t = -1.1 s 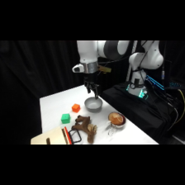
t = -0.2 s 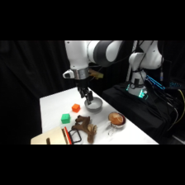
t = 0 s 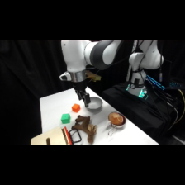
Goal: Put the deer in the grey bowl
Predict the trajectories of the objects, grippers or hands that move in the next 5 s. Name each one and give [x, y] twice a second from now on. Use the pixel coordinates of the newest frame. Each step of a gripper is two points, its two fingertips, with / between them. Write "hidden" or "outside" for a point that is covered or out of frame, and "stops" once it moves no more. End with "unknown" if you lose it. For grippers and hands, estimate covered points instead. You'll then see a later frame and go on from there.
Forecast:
brown plush deer: [85, 128] [85, 128] [85, 128] [85, 128] [85, 127] [84, 126] [84, 125] [83, 121] [80, 110] [83, 99] [90, 97]
gripper: [80, 99]/[86, 106] [76, 106]/[81, 114] [77, 110]/[80, 118] [80, 111]/[82, 118] [82, 112]/[83, 120] [82, 115]/[83, 120] [81, 117]/[82, 119] [80, 113]/[80, 115] [77, 98]/[78, 100] [80, 88]/[81, 89] [88, 87]/[88, 88]

